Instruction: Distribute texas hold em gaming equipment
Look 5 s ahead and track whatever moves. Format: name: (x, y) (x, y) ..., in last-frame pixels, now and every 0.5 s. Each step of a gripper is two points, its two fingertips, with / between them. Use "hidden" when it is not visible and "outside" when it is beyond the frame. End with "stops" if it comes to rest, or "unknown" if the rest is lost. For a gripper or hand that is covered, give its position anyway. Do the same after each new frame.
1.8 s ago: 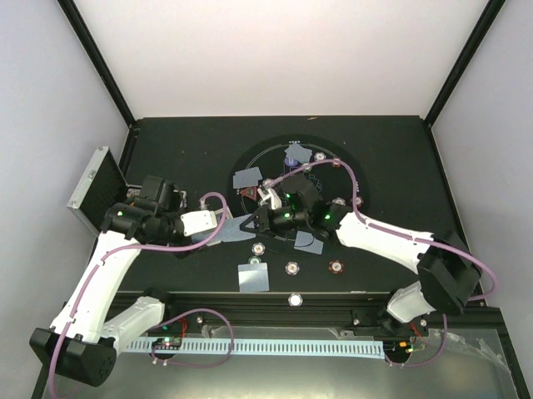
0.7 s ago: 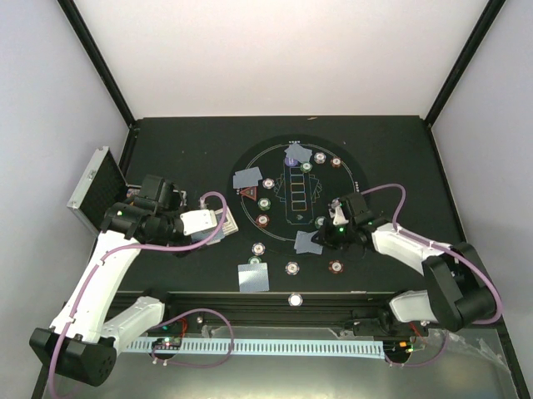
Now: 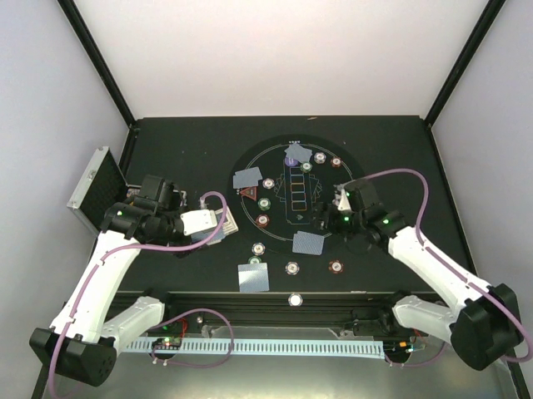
blue-backed black-suit playing card: hidden hidden (212, 234) (212, 234) (212, 235) (212, 235) (212, 235) (213, 236) (221, 237) (230, 235) (252, 217)
robot's right gripper: (306, 217)/(325, 224) (229, 222)/(245, 226) (209, 233)/(223, 238) (210, 235)/(222, 239) (220, 230)/(230, 234) (227, 230)/(230, 231) (216, 235)/(227, 239) (208, 235)/(219, 239) (218, 235)/(225, 237) (229, 233)/(231, 234) (243, 233)/(243, 233)

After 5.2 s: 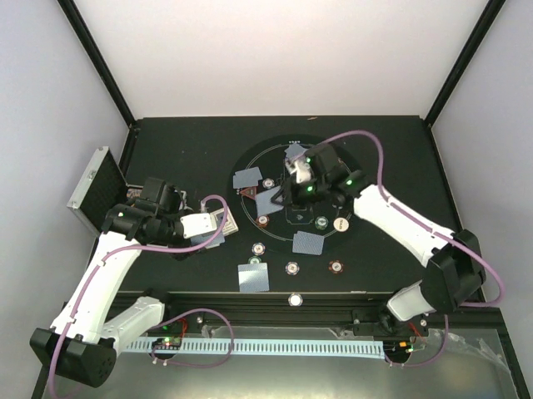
blue-backed black-suit playing card: (270, 201) (286, 188) hidden hidden (283, 190) (283, 190) (283, 190) hidden (283, 190) stops
robot's right gripper: (272, 202)/(272, 202) (311, 179)/(311, 179) (292, 175)/(292, 175) (284, 180)/(285, 178) (284, 207)/(296, 181) (305, 142)/(340, 134) (244, 210)/(266, 209) (222, 234)/(238, 237) (206, 236)/(220, 241) (207, 237)/(218, 242) (216, 235)/(225, 238)

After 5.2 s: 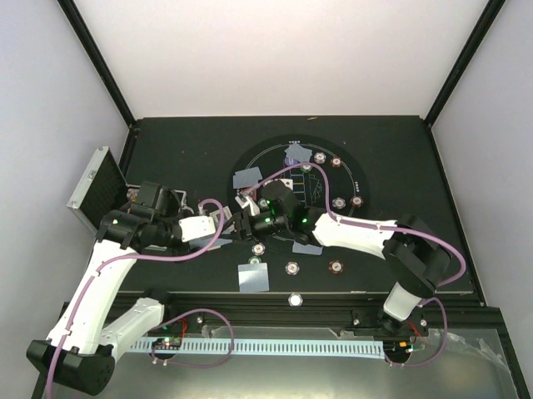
blue-backed black-suit playing card: (216, 238) (218, 236) (226, 228) (257, 192) hidden hidden hidden (291, 189) hidden hidden (291, 189)
robot's right gripper: (217, 235)/(226, 238) (223, 235)/(226, 236) (232, 231)/(233, 231) (266, 199)/(266, 199) (303, 183)/(303, 183) (295, 187)/(295, 187) (293, 201)/(301, 181) (303, 152)/(336, 139) (270, 191)/(294, 190) (226, 228)/(244, 231) (206, 237)/(222, 243)

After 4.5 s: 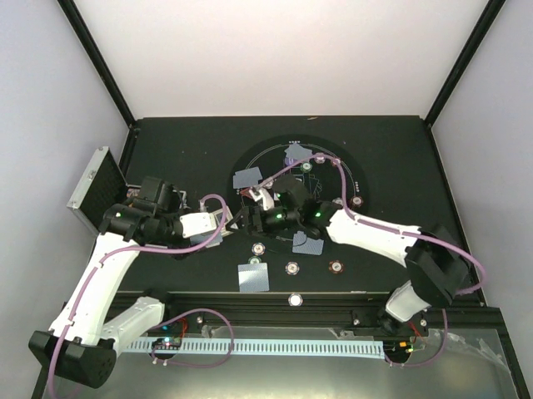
blue-backed black-suit playing card: (208, 235) (208, 236) (211, 236) (218, 236) (227, 234) (248, 214) (281, 181) (298, 185) hidden hidden hidden
robot's right gripper: (226, 228)/(244, 231) (207, 237)/(222, 243) (203, 235)/(217, 242) (216, 232)/(225, 237) (224, 231)/(228, 233) (235, 229)/(236, 229) (280, 181)/(280, 181) (311, 177)/(311, 177) (299, 185)/(299, 185) (297, 203)/(302, 191) (301, 211)/(307, 197)

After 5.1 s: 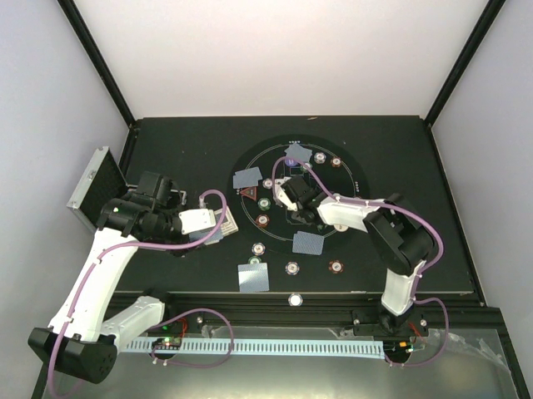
robot's right gripper: (304, 209)/(309, 195) (303, 201)/(312, 188) (300, 221)/(310, 208) (300, 214)/(311, 201) (303, 201)/(313, 189) (294, 157)/(325, 147) (266, 200)/(289, 197) (227, 229)/(246, 229) (214, 231)/(230, 235) (201, 235)/(216, 241) (205, 234)/(217, 240)

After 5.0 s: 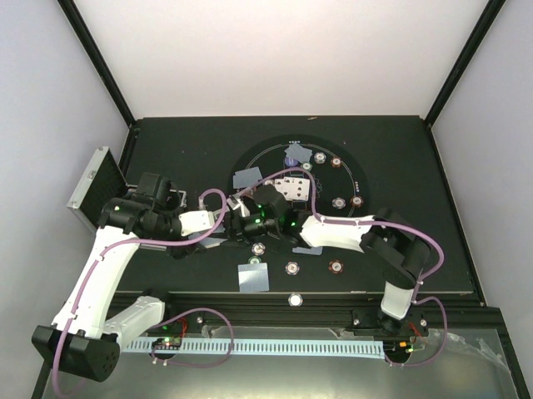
blue-backed playing card: (212, 234) (223, 232) (238, 225) (278, 193) (307, 180) (314, 189) stops
robot's right gripper: (206, 233)/(218, 240) (220, 231)/(226, 236) (229, 226)/(231, 227) (278, 191)/(278, 191) (310, 186)/(310, 186) (314, 186)/(321, 188) (323, 176)/(340, 179) (248, 210)/(266, 212) (214, 232)/(229, 236) (203, 231)/(216, 237) (208, 226)/(218, 232)

